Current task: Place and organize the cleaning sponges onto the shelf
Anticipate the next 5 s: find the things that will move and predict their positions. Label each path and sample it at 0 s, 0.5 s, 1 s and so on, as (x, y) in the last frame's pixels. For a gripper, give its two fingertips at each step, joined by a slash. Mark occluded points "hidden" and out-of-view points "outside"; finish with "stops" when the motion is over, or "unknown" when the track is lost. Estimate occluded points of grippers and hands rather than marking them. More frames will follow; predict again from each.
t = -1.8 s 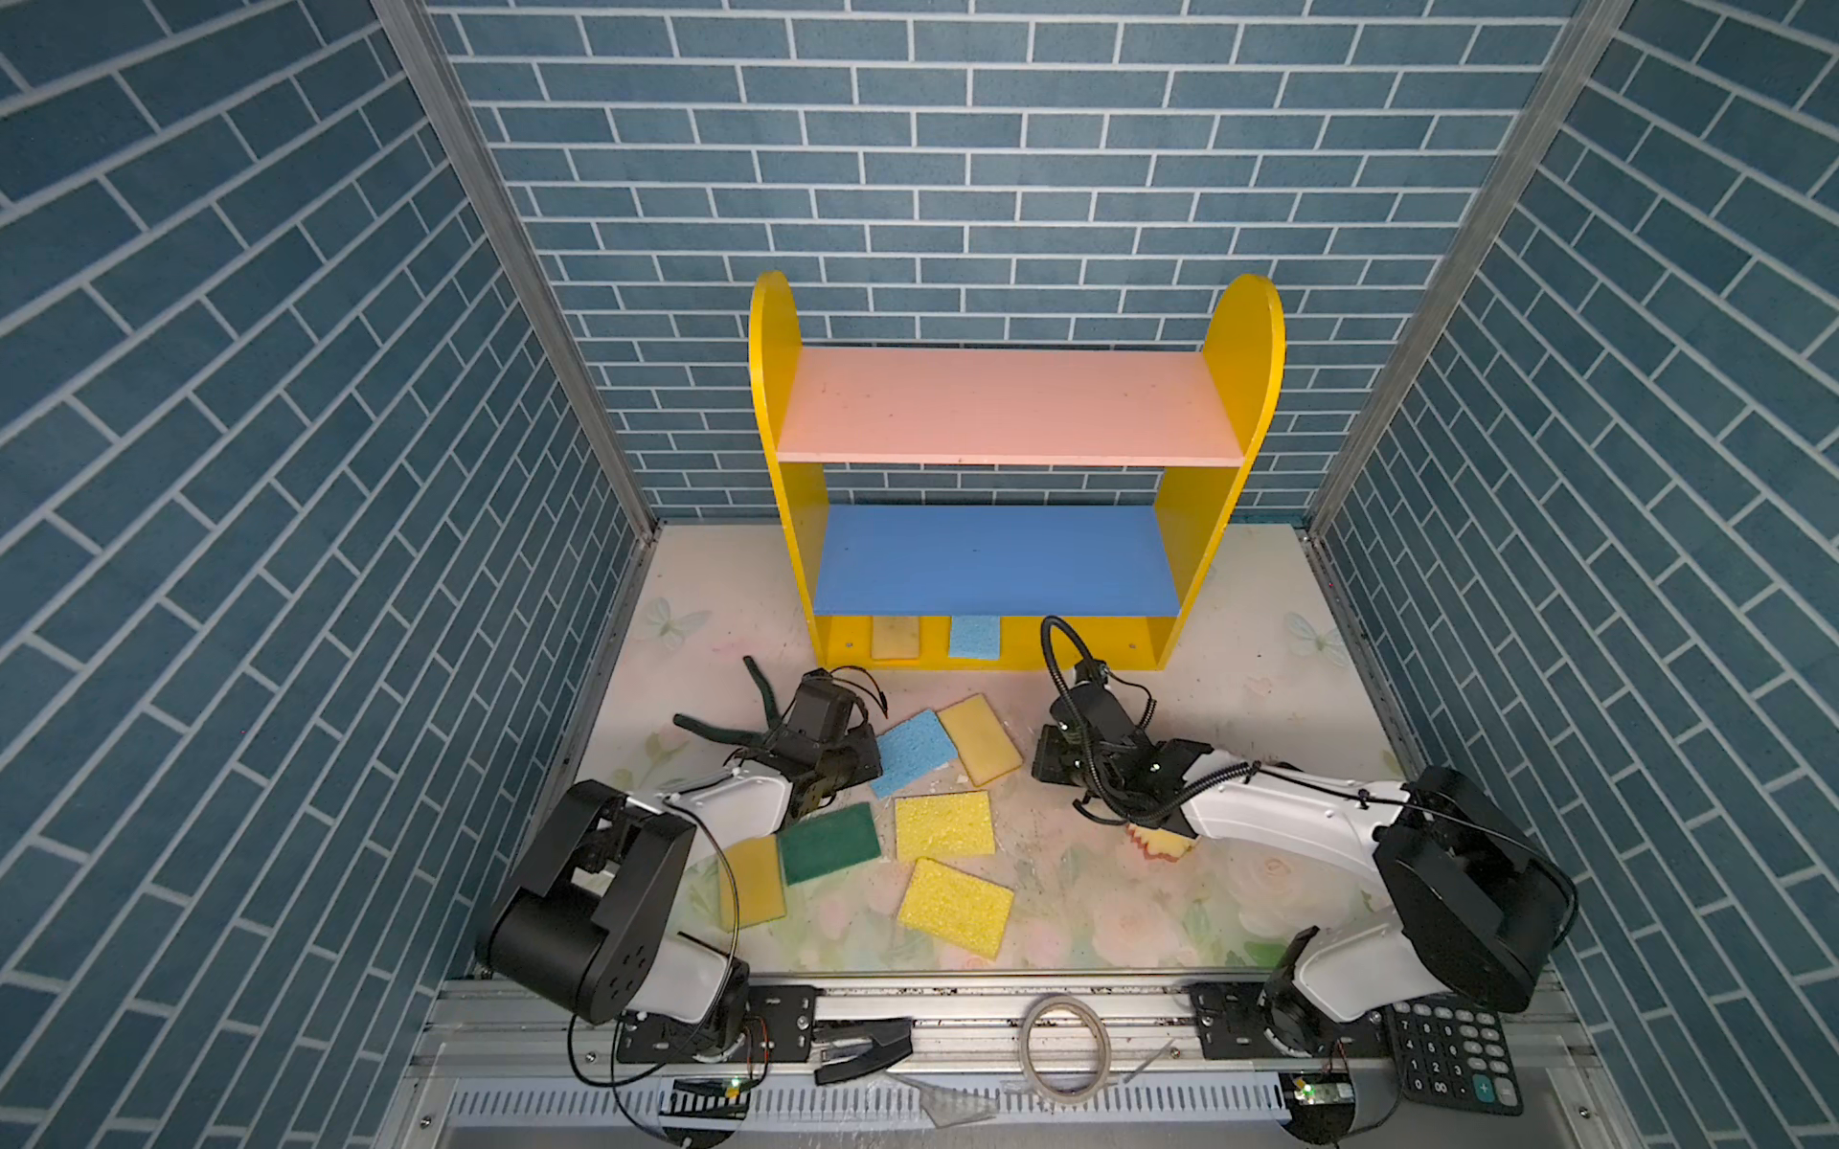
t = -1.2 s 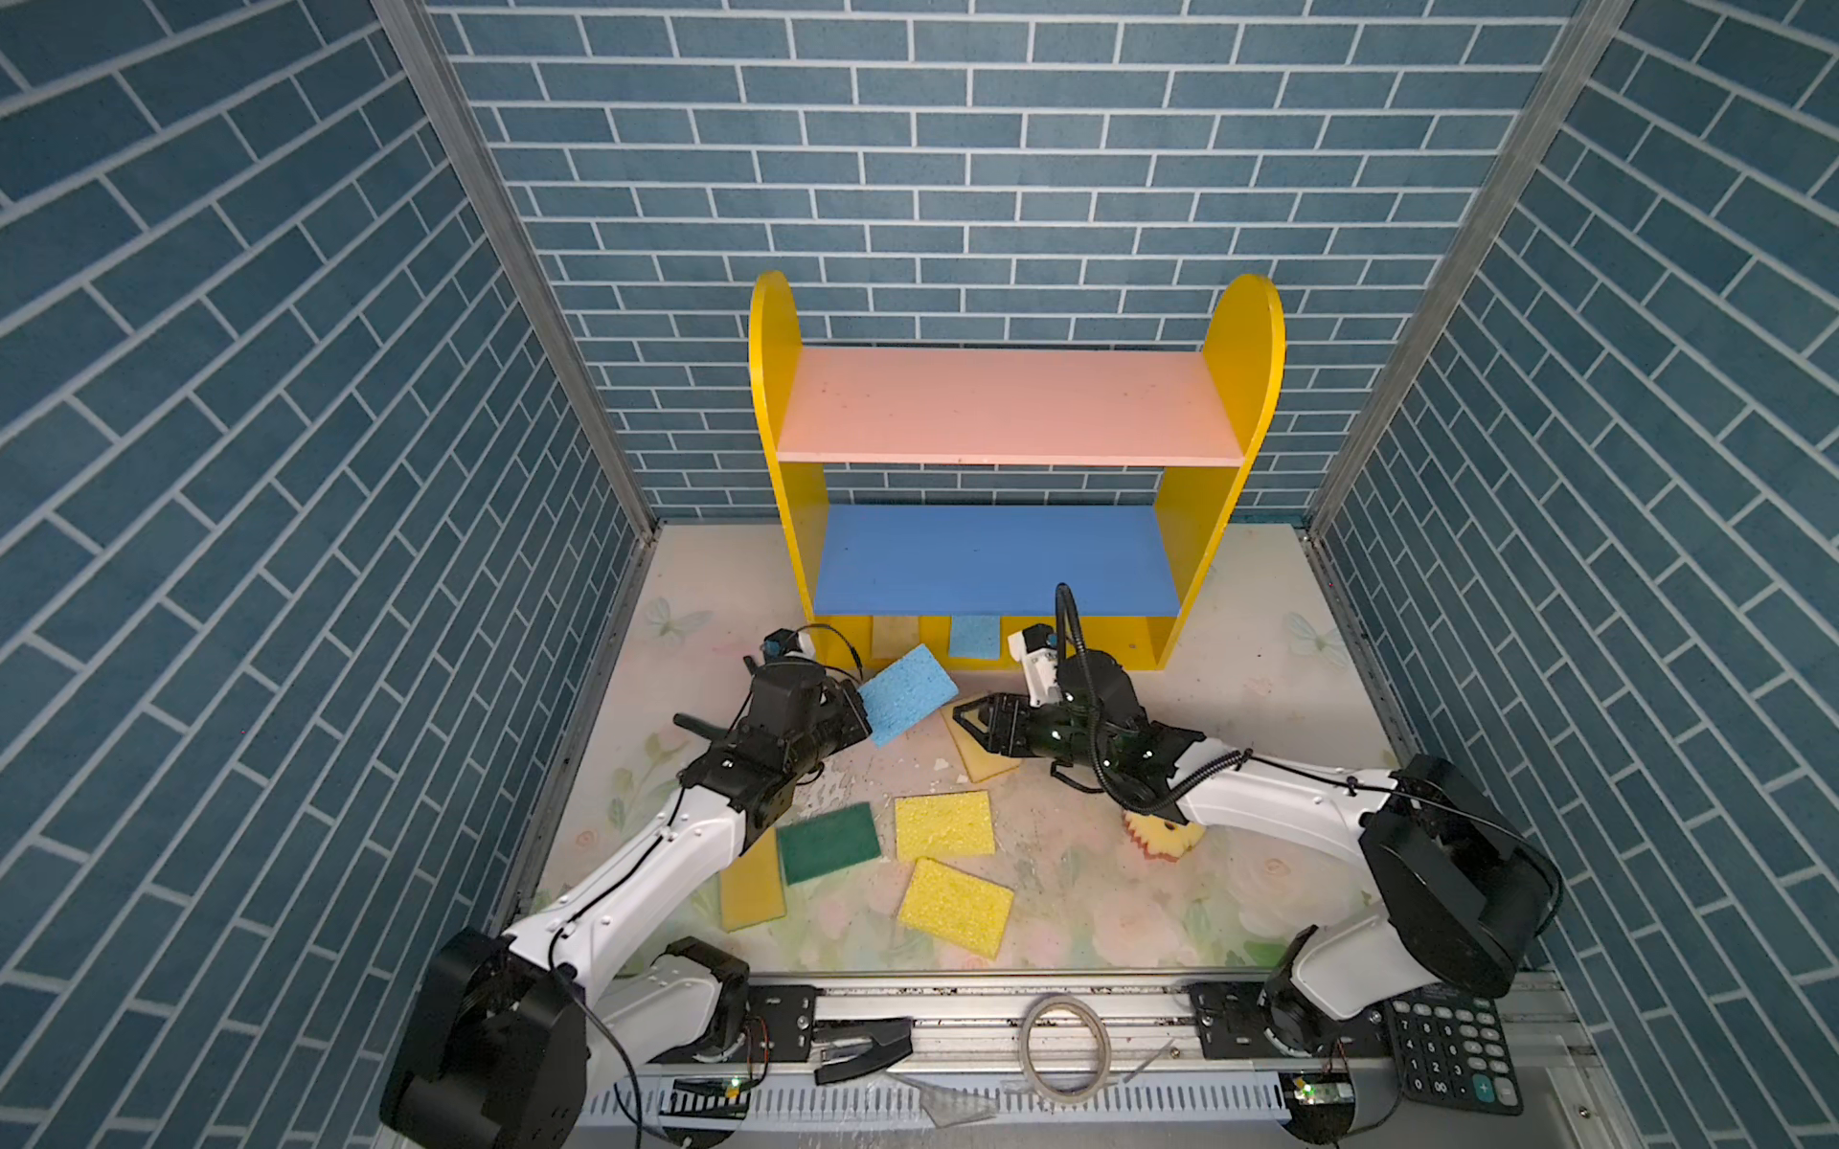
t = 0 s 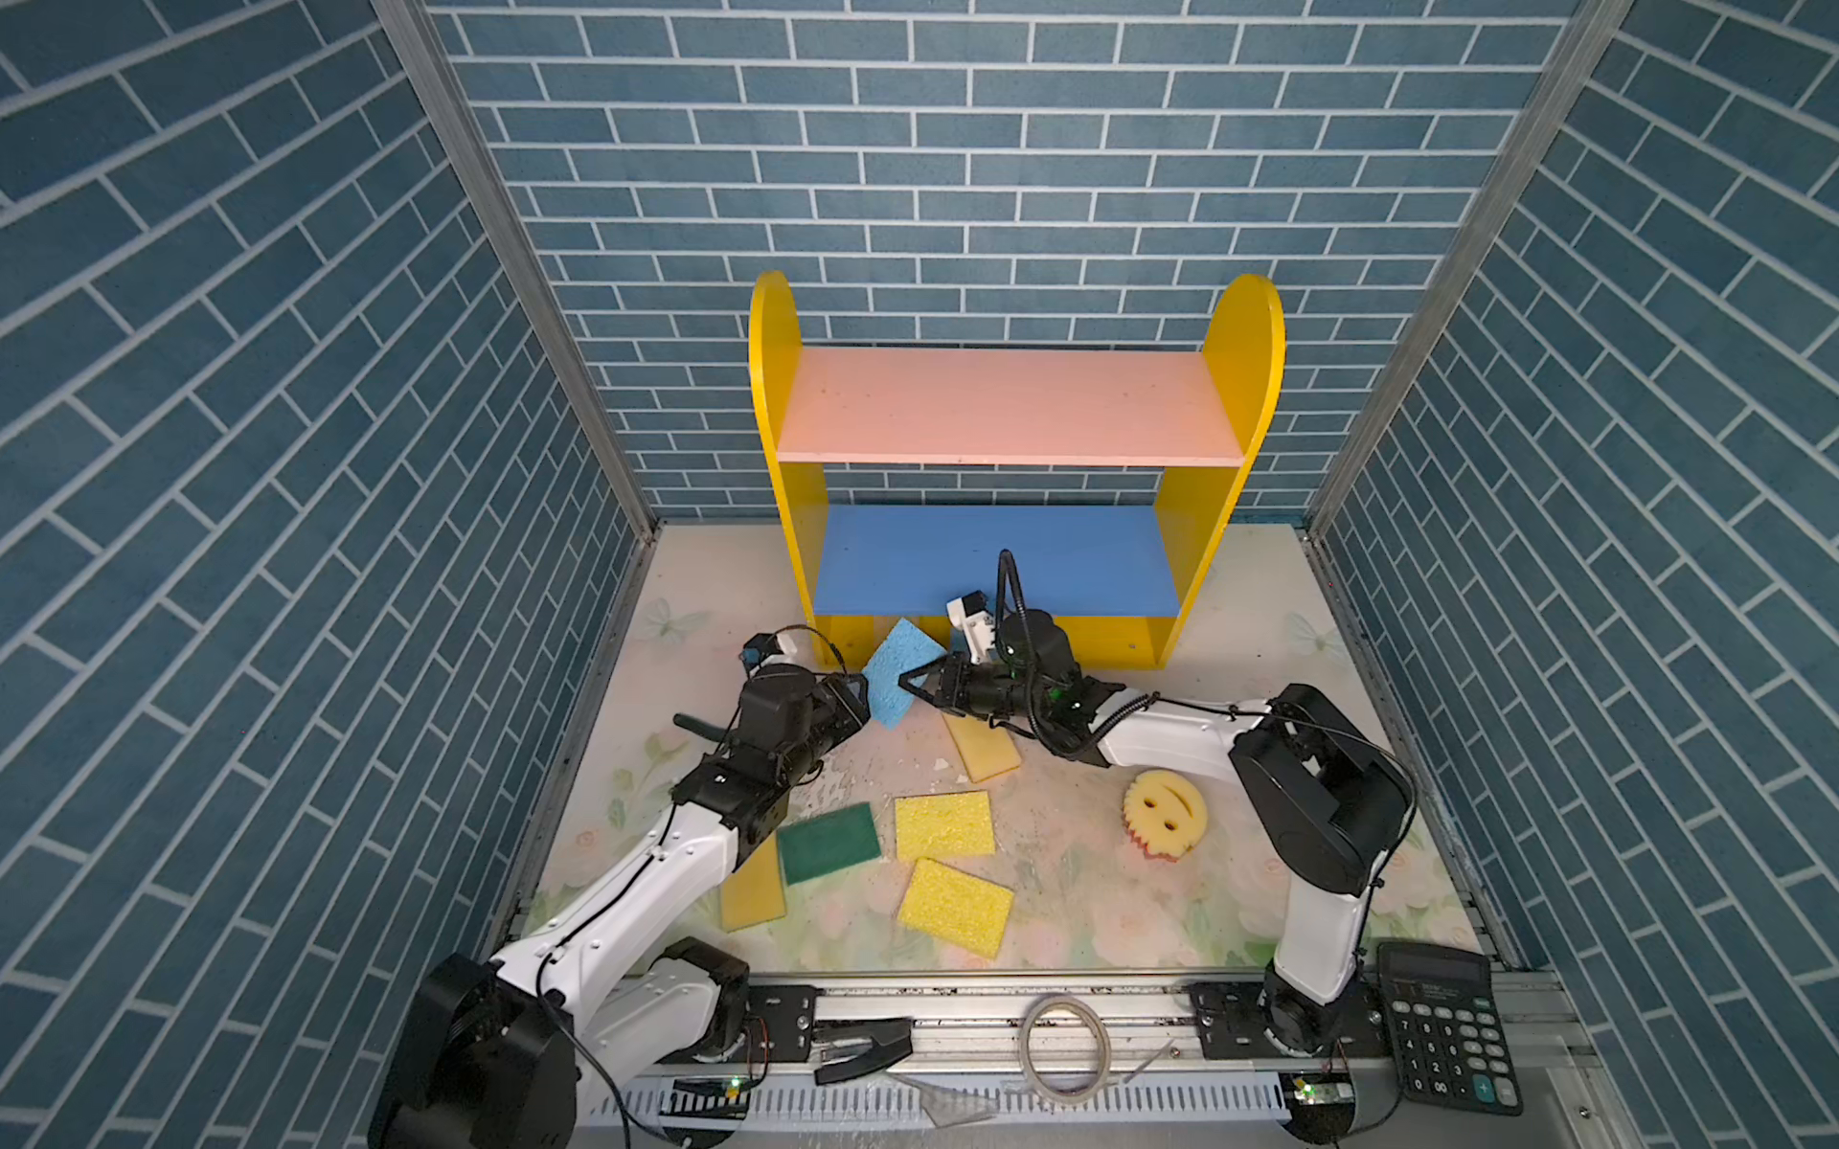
light blue sponge: (902, 672) (1037, 697) (1071, 687) (1092, 671) (1075, 664) (1074, 664) (1077, 665) (1080, 667) (1083, 669) (1072, 661) (1060, 661)
robot's left gripper: (841, 695)/(864, 679) (824, 701)/(851, 684) (834, 705)/(859, 690) (837, 710)/(862, 695) (836, 709)/(862, 694) (827, 710)/(854, 695) (829, 690)/(857, 675) (846, 704)/(847, 703) (830, 707)/(831, 707) (814, 725)/(815, 724) (811, 731)/(812, 731)
robot's right gripper: (902, 678)/(903, 679) (1048, 709)/(1051, 709) (1093, 712)/(1095, 712) (1088, 668)/(1091, 668) (1064, 663)/(1067, 662) (1076, 660)/(1101, 658) (1115, 689)/(1150, 693) (1115, 726)/(1117, 726) (1117, 684)/(1118, 684) (1104, 671)/(1105, 672) (1088, 670)/(1089, 670)

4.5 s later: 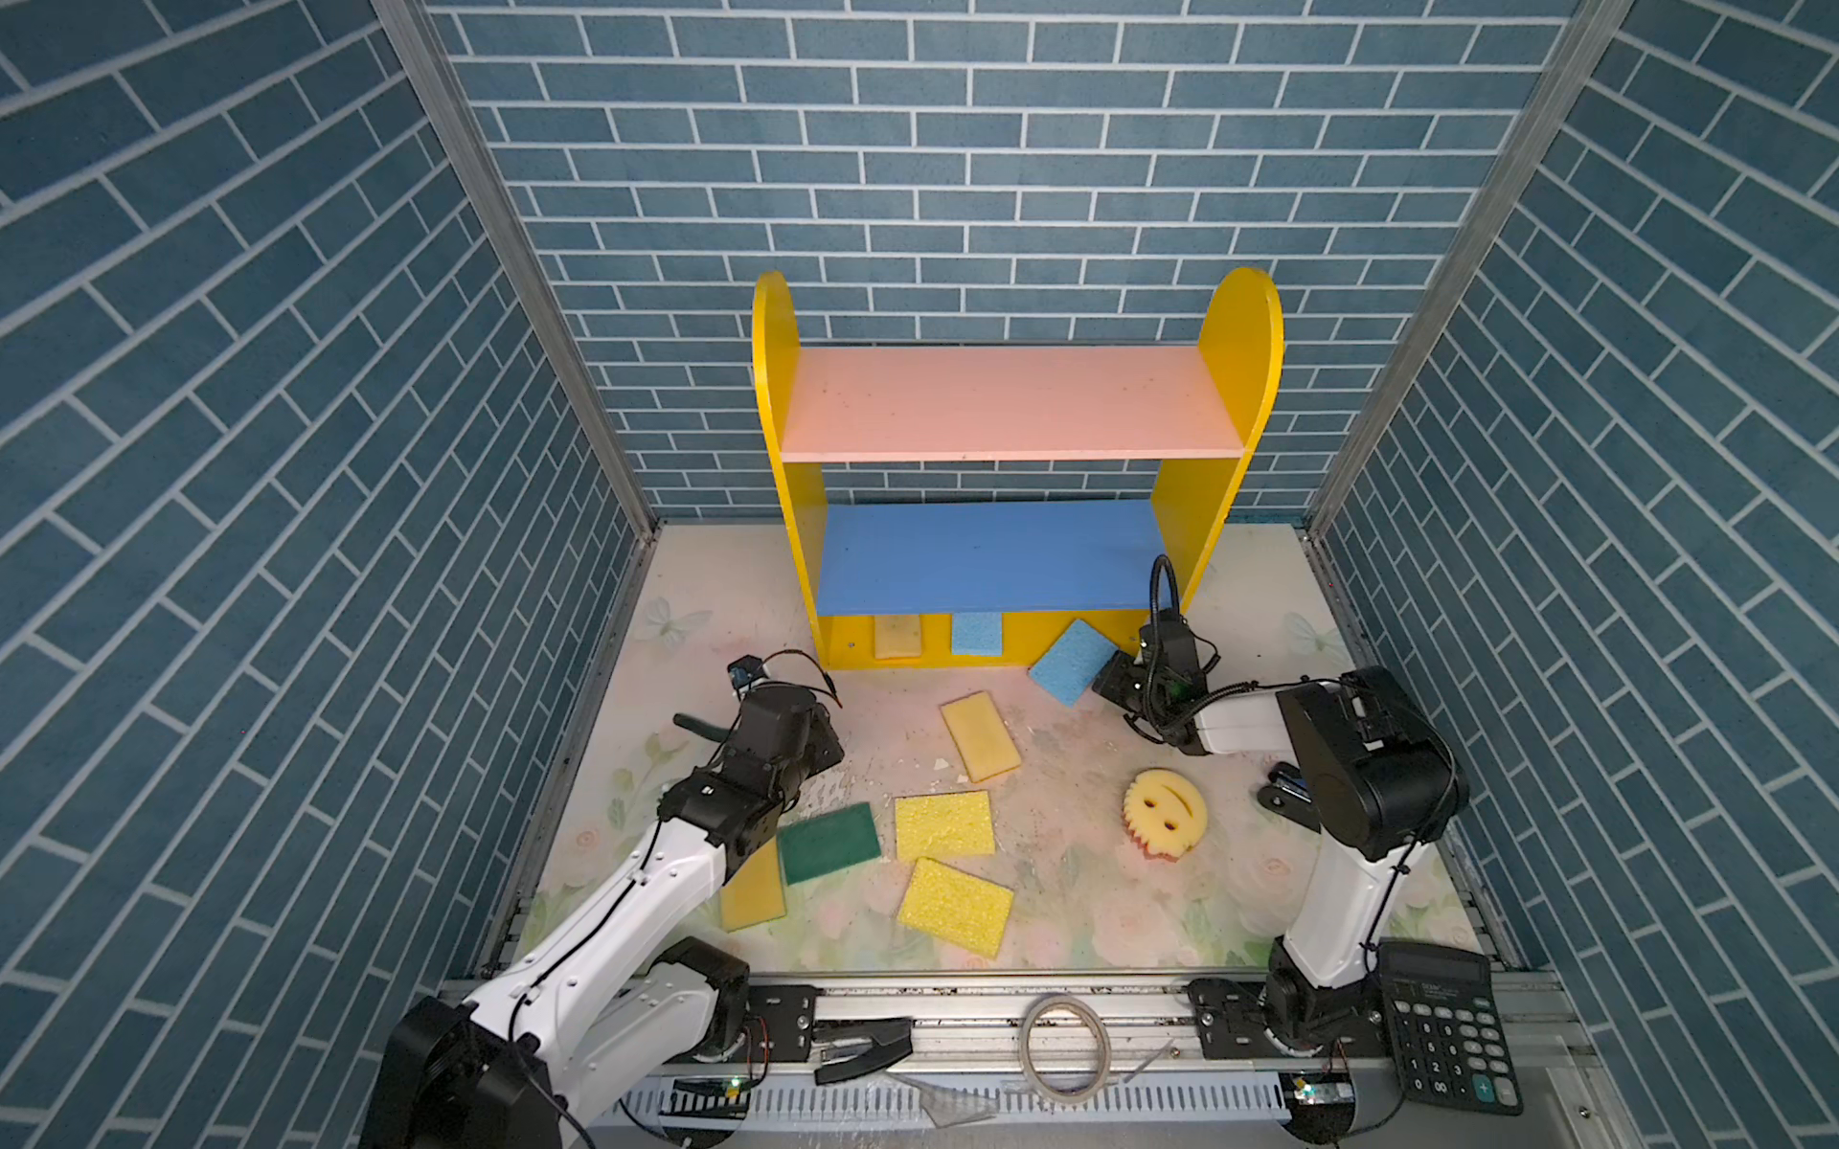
robot's right gripper: (1104, 671)/(1105, 672) (1088, 670)/(1089, 670) (1066, 661)/(1067, 662) (1038, 718)/(1040, 718) (1071, 687)/(1072, 688) (1067, 702)/(1068, 703) (1054, 688)/(1055, 689) (1058, 669)/(1059, 670) (1061, 669)/(1062, 670) (1099, 706)/(1100, 707) (1086, 670)/(1087, 671)

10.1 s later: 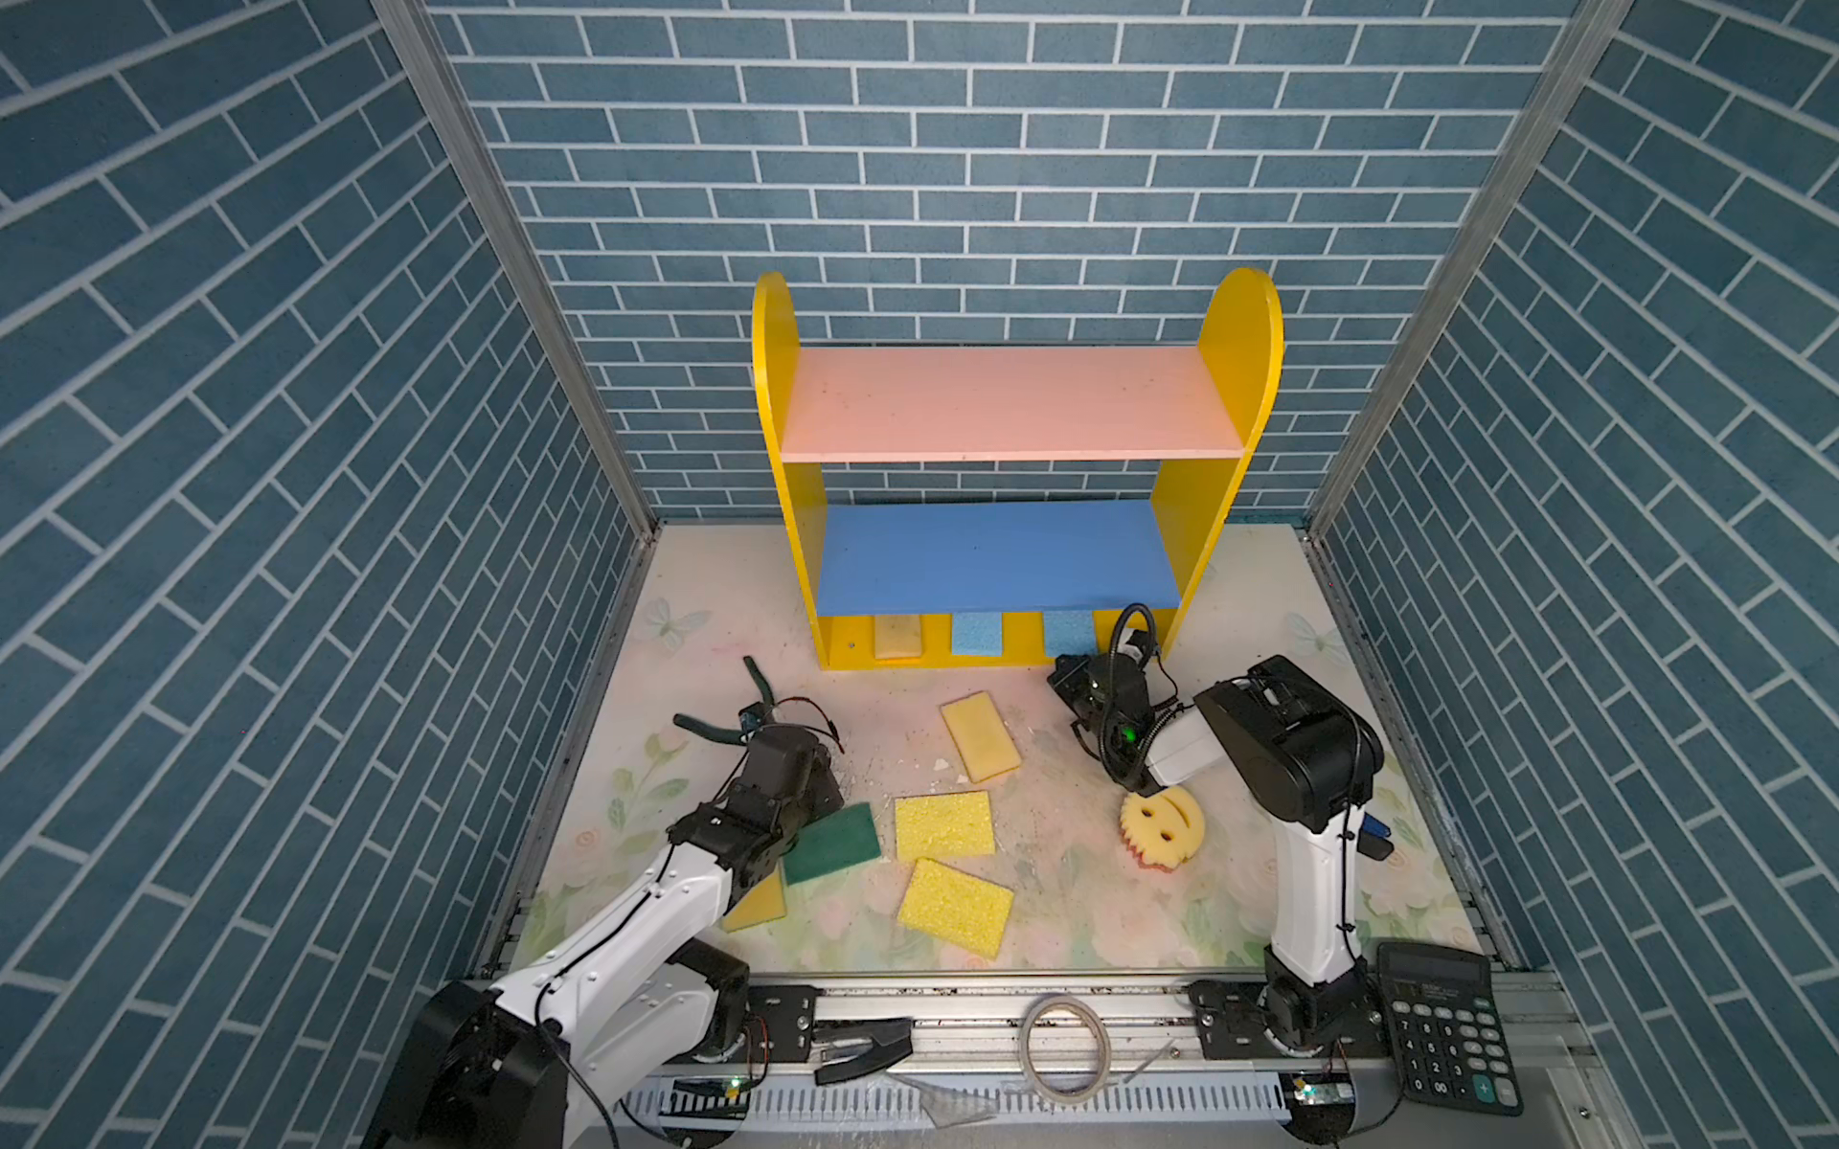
pale orange sponge: (980, 735) (980, 735) (980, 735) (980, 735) (978, 732) (970, 719) (947, 655) (912, 579) (894, 557) stops
robot's left gripper: (817, 778)/(820, 776) (815, 776)/(825, 772) (800, 772)/(846, 753) (804, 756)/(840, 742) (803, 759)/(839, 744) (819, 754)/(844, 743) (827, 744)/(852, 733) (820, 775)/(844, 763) (799, 791)/(827, 776) stops
robot's right gripper: (1061, 661)/(1062, 662) (1062, 697)/(1063, 698) (1045, 703)/(1070, 709) (1017, 712)/(1043, 713) (987, 731)/(1011, 731) (987, 732)/(989, 732) (963, 658)/(965, 658) (931, 572)/(932, 572) (912, 557)/(914, 558) stops

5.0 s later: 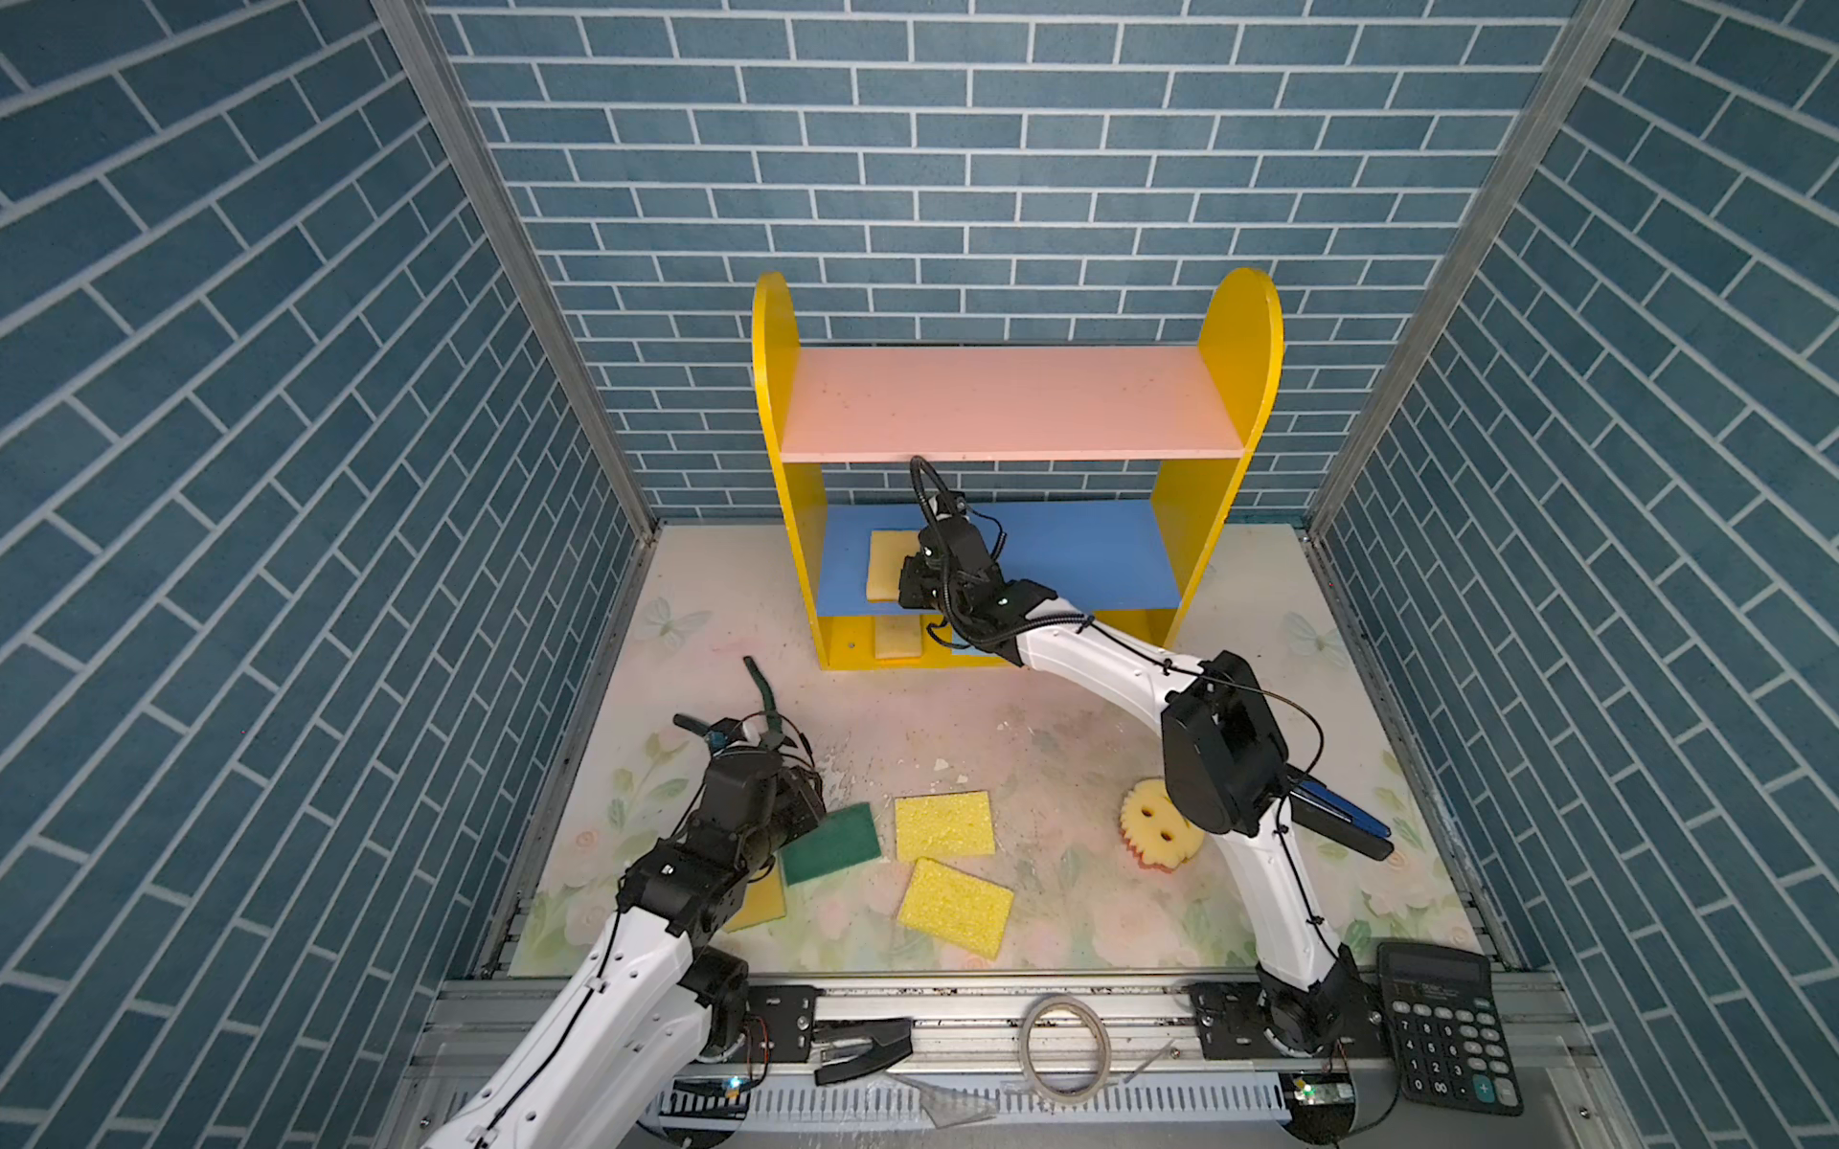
robot's left gripper: (789, 795)/(819, 779) (787, 799)/(818, 783) (790, 798)/(819, 783) (787, 801)/(816, 786) (787, 802)/(816, 787) (786, 803)/(816, 787) (784, 803)/(814, 787) (784, 804)/(814, 788) (783, 802)/(814, 786) (751, 768)/(793, 750) (759, 728)/(811, 705)
robot's right gripper: (908, 563)/(917, 564) (908, 565)/(919, 566) (905, 547)/(916, 546) (916, 547)/(917, 547) (947, 559)/(949, 560) (935, 585)/(937, 585) (928, 586)/(930, 587) (920, 592)/(921, 592) (922, 592)/(923, 592) (981, 618)/(983, 618) (969, 770)/(989, 755)

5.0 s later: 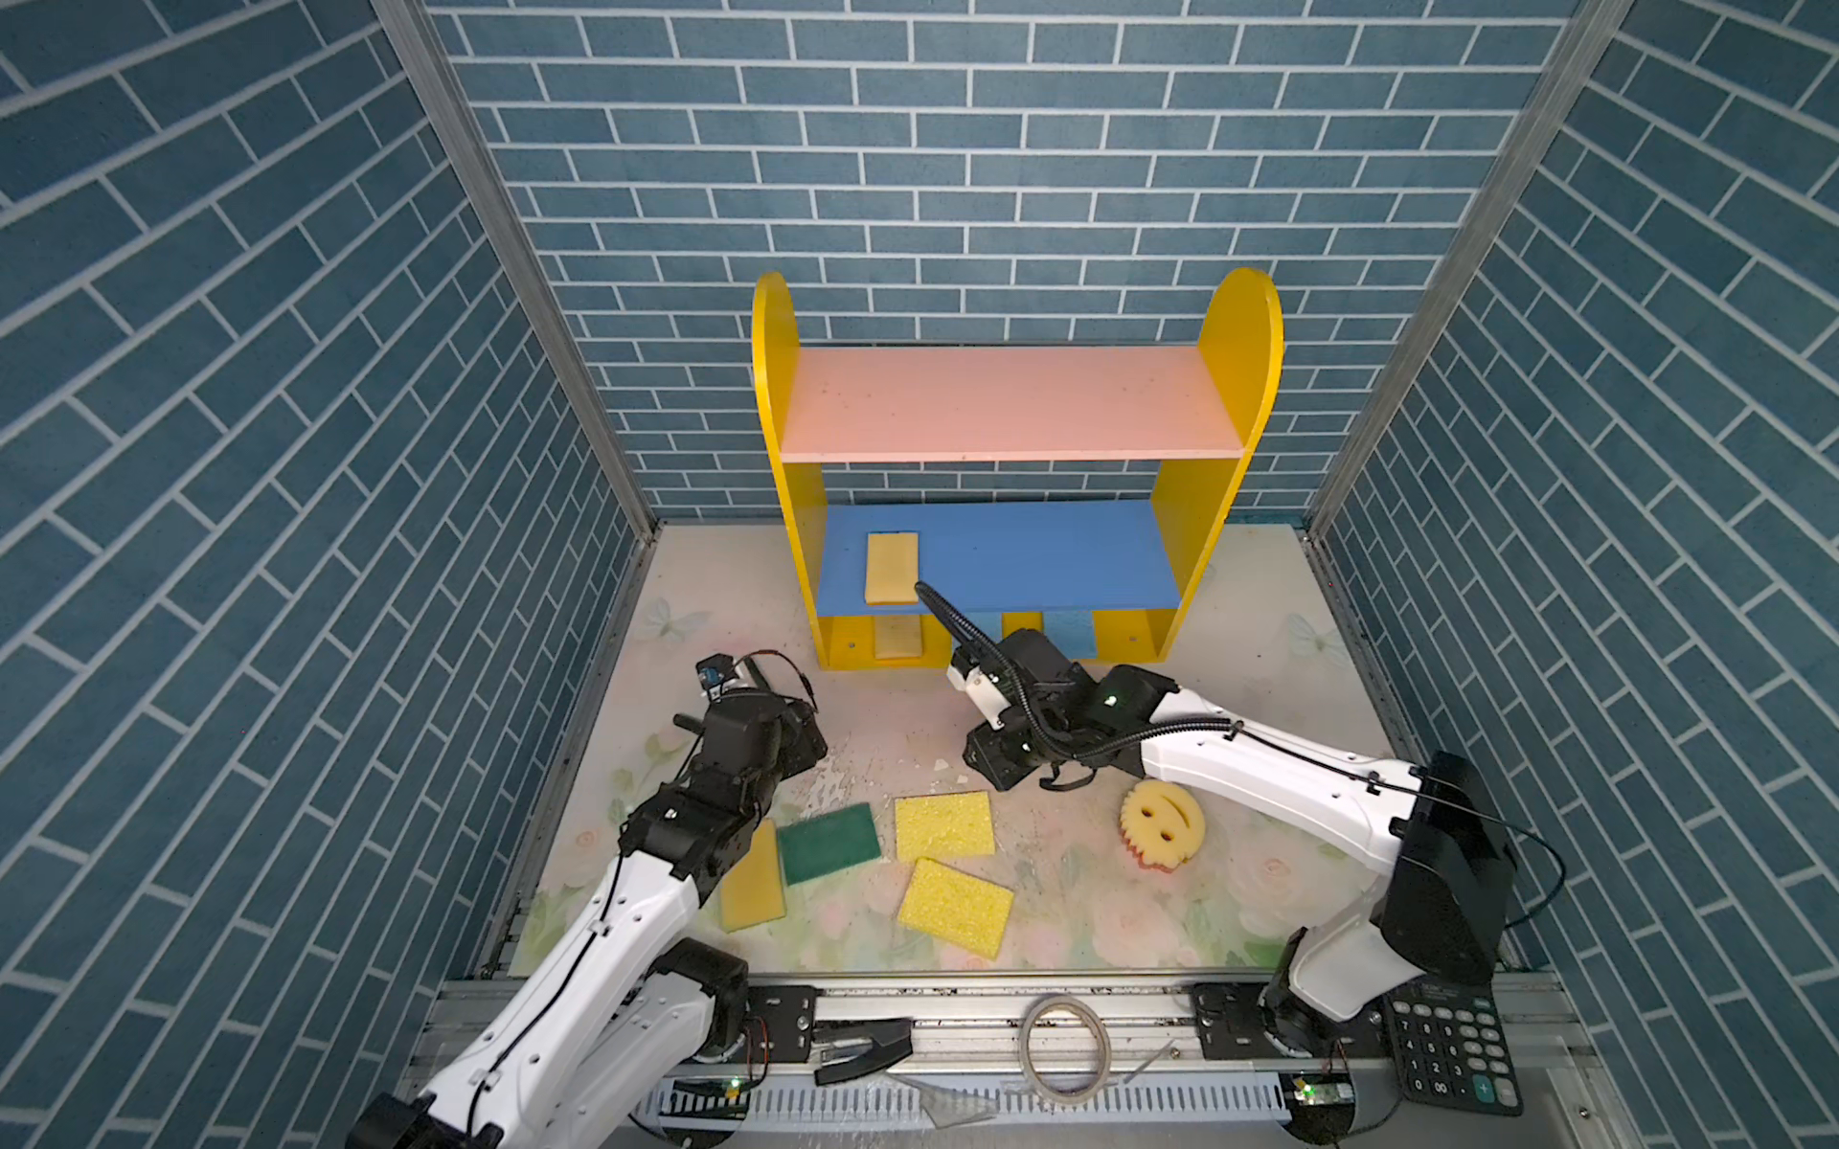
yellow rectangular sponge: (942, 824) (942, 824) (946, 816) (946, 811) (949, 801) (962, 769) (962, 753) (960, 738) (961, 718) (955, 681) (908, 643)
robot's left gripper: (757, 731)/(809, 708) (790, 713)/(833, 689) (798, 722)/(838, 699) (823, 725)/(851, 710) (850, 741)/(880, 725) (889, 721)/(929, 709) (925, 708)/(960, 703) (928, 721)/(952, 717) (941, 710)/(943, 710) (940, 675)/(942, 674) (890, 639)/(892, 638)
robot's right gripper: (968, 758)/(987, 744) (959, 826)/(985, 806) (962, 797)/(998, 777) (963, 782)/(987, 775) (977, 775)/(978, 774) (986, 722)/(987, 722) (979, 714)/(980, 713) (960, 685)/(961, 684) (961, 668)/(970, 663) (1023, 633)/(1065, 626) (963, 654)/(996, 655)

